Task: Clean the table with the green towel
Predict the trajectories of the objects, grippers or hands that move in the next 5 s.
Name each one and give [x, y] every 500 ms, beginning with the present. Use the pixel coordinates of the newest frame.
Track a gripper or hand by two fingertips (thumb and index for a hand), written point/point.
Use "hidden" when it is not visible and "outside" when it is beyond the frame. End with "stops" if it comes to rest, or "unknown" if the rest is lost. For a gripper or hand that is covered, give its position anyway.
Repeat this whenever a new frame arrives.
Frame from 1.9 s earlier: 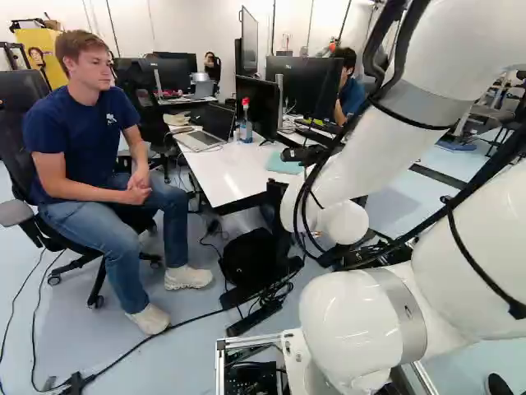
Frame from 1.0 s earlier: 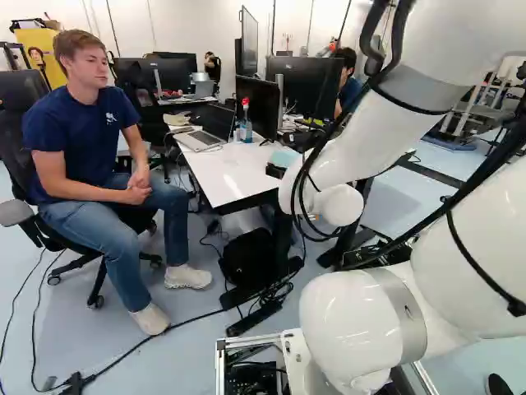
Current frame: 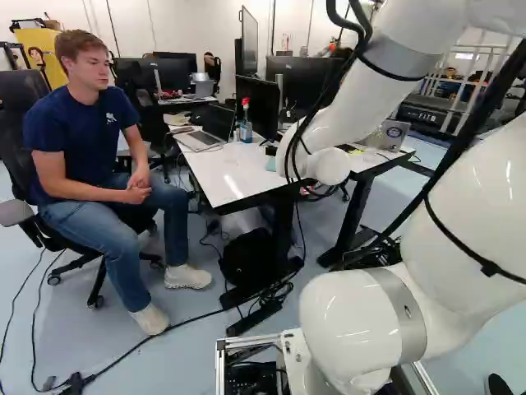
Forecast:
robot's right gripper: [271, 148]/[304, 148] [273, 144]/[305, 145] [276, 145]/[307, 147] [278, 146]/[308, 150] [278, 148]/[308, 154] [278, 149]/[306, 156] [277, 149]/[305, 155] [277, 156]/[303, 162] [282, 161]/[296, 165] [288, 163]/[289, 164] [288, 160]/[290, 161]

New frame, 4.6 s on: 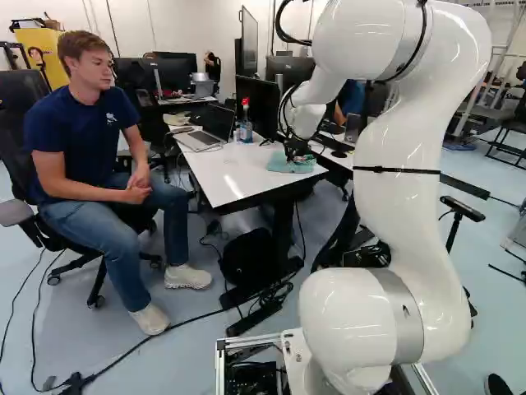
green towel: [291, 163] [291, 162] [288, 160] [282, 156] [273, 154] [263, 153] [253, 152] [243, 152] [232, 151] [222, 152] [219, 152]
robot's right gripper: [288, 163]/[289, 164] [289, 159]/[290, 159] [289, 152]/[290, 152] [280, 145]/[282, 145] [269, 142]/[270, 142] [258, 141]/[259, 141] [247, 140]/[249, 140] [237, 140]/[238, 140] [226, 139]/[227, 139] [216, 139]/[217, 139] [215, 141]/[216, 141]

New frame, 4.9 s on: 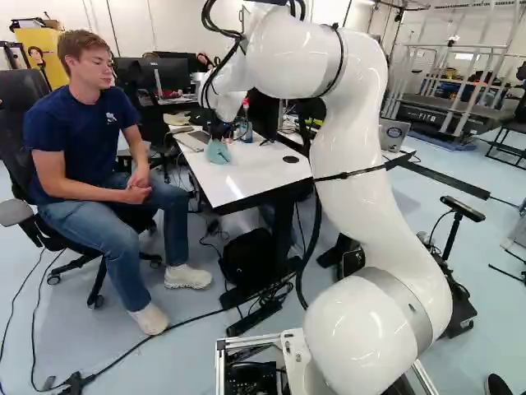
green towel: [218, 152] [222, 153] [224, 154] [224, 155] [223, 157] [223, 157] [223, 157] [225, 158] [227, 159] [229, 160] [225, 158]
robot's right gripper: [213, 140]/[215, 140] [221, 141]/[222, 142] [221, 141]/[223, 142] [222, 146]/[223, 146] [222, 153]/[223, 153] [225, 157]/[226, 158] [225, 158]/[226, 158] [225, 159]/[226, 159] [227, 160]/[228, 160] [234, 162]/[235, 163] [233, 158]/[235, 158]

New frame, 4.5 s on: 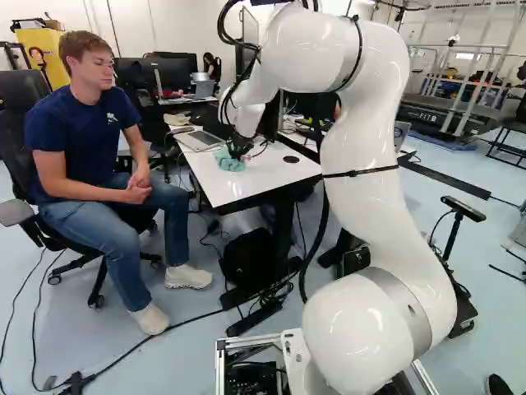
green towel: [229, 160] [225, 158] [221, 156] [219, 156] [225, 160] [233, 160] [229, 159] [224, 157] [222, 157] [229, 160] [233, 157]
robot's right gripper: [234, 162]/[235, 163] [233, 158]/[235, 158] [225, 156]/[226, 156] [220, 158]/[221, 159] [228, 162]/[229, 162] [237, 162]/[238, 162] [234, 158]/[235, 158] [226, 156]/[227, 156] [224, 160]/[225, 160] [232, 162]/[234, 162] [237, 159]/[238, 159]

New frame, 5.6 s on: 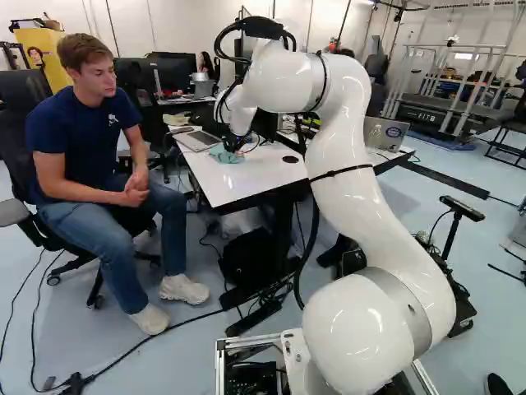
green towel: [226, 154] [224, 155] [223, 156] [225, 156] [224, 159] [224, 161] [225, 165] [227, 166] [234, 162] [243, 157] [252, 156]
human hand on the left: [145, 191]/[147, 196] [144, 193]/[145, 198] [143, 194]/[145, 199] [148, 189]/[150, 193] [153, 182]/[155, 187] stops
human hand on the right: [126, 190]/[131, 194] [123, 192]/[129, 196] [121, 192]/[128, 197] [128, 187]/[134, 191] [135, 182]/[141, 186] [137, 181]/[142, 184] [137, 181]/[142, 184] [134, 182]/[140, 186] stops
robot's right gripper: [227, 155]/[228, 155] [223, 157]/[225, 157] [223, 151]/[224, 152] [222, 148]/[224, 148] [221, 144]/[223, 145] [221, 146]/[222, 147] [223, 151]/[225, 151] [224, 152]/[226, 152] [233, 148]/[234, 148] [242, 142]/[243, 142] [252, 141]/[253, 141]

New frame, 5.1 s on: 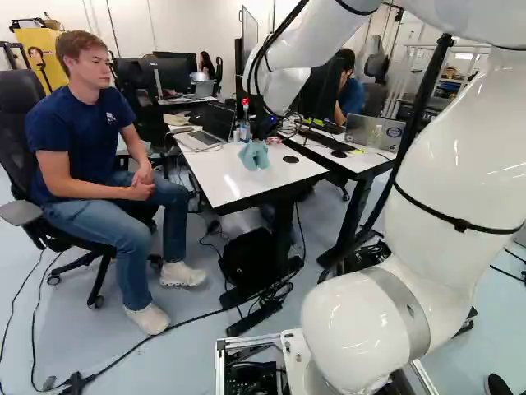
green towel: [254, 156] [264, 154] [272, 152] [280, 150] [288, 151] [294, 156] [300, 160] stops
robot's right gripper: [254, 141]/[255, 141] [263, 140]/[265, 140] [272, 138]/[274, 139] [281, 136]/[282, 137] [289, 135]/[291, 135] [297, 133]/[299, 133] [293, 130]/[309, 135] [288, 127]/[316, 135] [287, 127]/[316, 135] [287, 129]/[315, 136] [285, 133]/[315, 139]

